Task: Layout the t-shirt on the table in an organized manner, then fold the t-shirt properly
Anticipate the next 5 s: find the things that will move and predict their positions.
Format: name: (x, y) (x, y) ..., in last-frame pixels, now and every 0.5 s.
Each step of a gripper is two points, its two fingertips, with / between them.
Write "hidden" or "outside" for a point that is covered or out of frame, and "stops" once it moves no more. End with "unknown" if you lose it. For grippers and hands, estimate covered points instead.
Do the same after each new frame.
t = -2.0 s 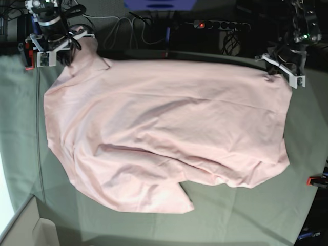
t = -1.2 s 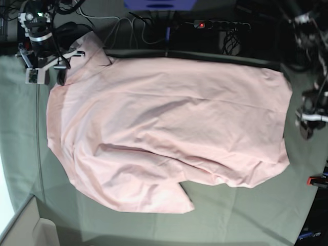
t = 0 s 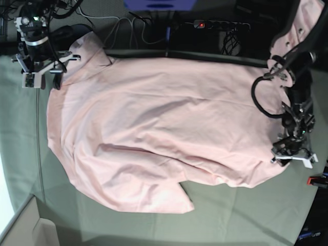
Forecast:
pink t-shirt: (159, 126) (159, 126) (159, 126) (157, 132) (151, 139) (150, 138) (150, 138) (150, 138) (150, 138) (151, 137) (156, 135)
robot's left gripper: (292, 154)/(281, 163) (287, 148)/(277, 157) (278, 161)/(278, 162) (255, 216)/(254, 217) outside (240, 213)/(223, 213) (272, 142)/(259, 145) (272, 130)/(260, 134) (264, 135)/(252, 139) (271, 132)/(270, 132) (285, 118)/(284, 118)

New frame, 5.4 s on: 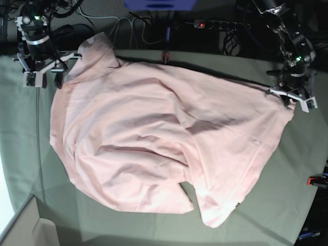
pink t-shirt: (160, 134) (160, 134) (160, 134) (160, 134) (160, 134) (160, 134) (160, 134) (160, 133) (163, 131) (166, 134) (160, 165)
robot's left gripper: (292, 101)/(285, 104) (298, 104)/(291, 108) (296, 105)/(289, 109) (291, 106)/(291, 106) (302, 102)/(302, 102) (306, 100)/(297, 106) (294, 102)/(286, 108) (289, 106)/(288, 107) (308, 95)/(307, 96) (322, 103)/(322, 104) (285, 211)/(284, 211)
robot's right gripper: (60, 84)/(46, 84) (60, 83)/(47, 82) (60, 82)/(47, 82) (60, 82)/(47, 82) (59, 84)/(46, 83) (70, 80)/(49, 79) (76, 82)/(57, 79) (69, 78)/(58, 77) (45, 73)/(44, 73) (47, 92)/(46, 92) (33, 181)/(33, 182)

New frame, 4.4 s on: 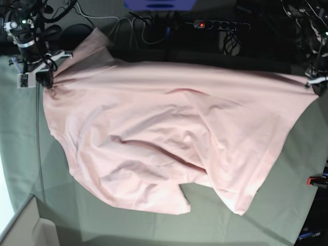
pink t-shirt: (167, 128) (161, 159) (157, 208) (119, 232) (132, 211) (155, 179) (159, 160) (161, 153) (162, 159) (161, 159) (161, 156)
robot's left gripper: (320, 91)/(319, 92) (293, 187)/(292, 188) outside outside (284, 241)/(283, 242) (307, 160)/(306, 161) (313, 115)/(312, 115) (320, 115)/(319, 115) (316, 121)/(316, 122) (307, 124)/(307, 124) (308, 125)/(307, 125)
robot's right gripper: (49, 83)/(48, 83) (34, 161)/(33, 161) outside outside (25, 211)/(24, 211) (20, 142)/(20, 142) (27, 112)/(26, 113) (36, 134)/(35, 134) (66, 156)/(57, 159) (61, 113)/(44, 117) (78, 99)/(62, 102)

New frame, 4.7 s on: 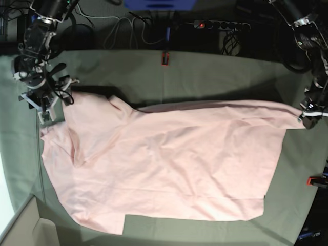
pink t-shirt: (161, 159) (160, 153) (160, 147) (159, 141) (157, 139) (156, 137) stops
robot's left gripper: (308, 125)/(307, 126) (308, 124)/(307, 125) (312, 121)/(311, 122) (311, 118)/(310, 118) (310, 112)/(309, 112) (309, 102)/(309, 102) (306, 94)/(306, 94) (306, 92)/(305, 92) (306, 92)/(305, 92) (306, 92)/(306, 93) (310, 103)/(309, 103)
robot's right gripper: (68, 102)/(51, 107) (80, 93)/(72, 95) (64, 79)/(63, 79) (90, 29)/(88, 29) (116, 21)/(110, 23) (62, 42)/(47, 44) (66, 46)/(52, 46) (71, 55)/(58, 55) (75, 52)/(62, 52) (73, 54)/(72, 54) (59, 76)/(58, 76)

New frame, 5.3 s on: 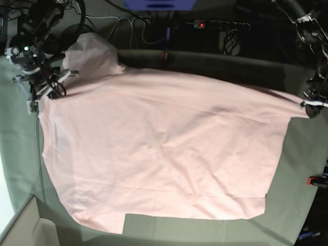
pink t-shirt: (157, 138) (154, 149) (152, 159) (152, 161) (152, 161) (152, 161) (152, 161) (152, 161) (152, 161) (154, 151) (159, 122)
robot's left gripper: (311, 114)/(310, 115) (301, 145)/(301, 145) (300, 152)/(300, 153) (292, 159)/(291, 159) (298, 159)/(287, 166) (298, 128)/(287, 135) (290, 125)/(280, 132) (278, 132)/(277, 132) (281, 131)/(280, 132) (287, 122)/(286, 123) (302, 87)/(301, 87)
robot's right gripper: (56, 93)/(55, 93) (53, 120)/(52, 120) (52, 141)/(51, 141) (55, 146)/(54, 146) (56, 147)/(42, 146) (54, 122)/(40, 122) (53, 120)/(39, 120) (46, 116)/(33, 115) (51, 115)/(38, 113) (40, 101)/(39, 100) (39, 77)/(37, 77)

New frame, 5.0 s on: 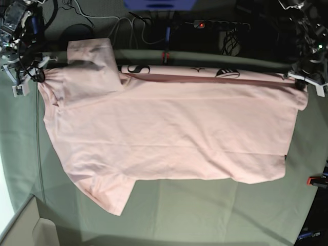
robot's left gripper: (302, 87)/(301, 87) (297, 88)/(296, 88) (300, 85)/(293, 88) stops
robot's right gripper: (39, 77)/(37, 77) (42, 76)/(37, 76) (46, 62)/(30, 60) (71, 57)/(54, 57) (79, 57)/(63, 56) (78, 56)/(77, 56) (61, 104)/(60, 104) (69, 135)/(68, 135) (79, 139)/(66, 139) (50, 100)/(32, 100) (54, 78)/(36, 80)

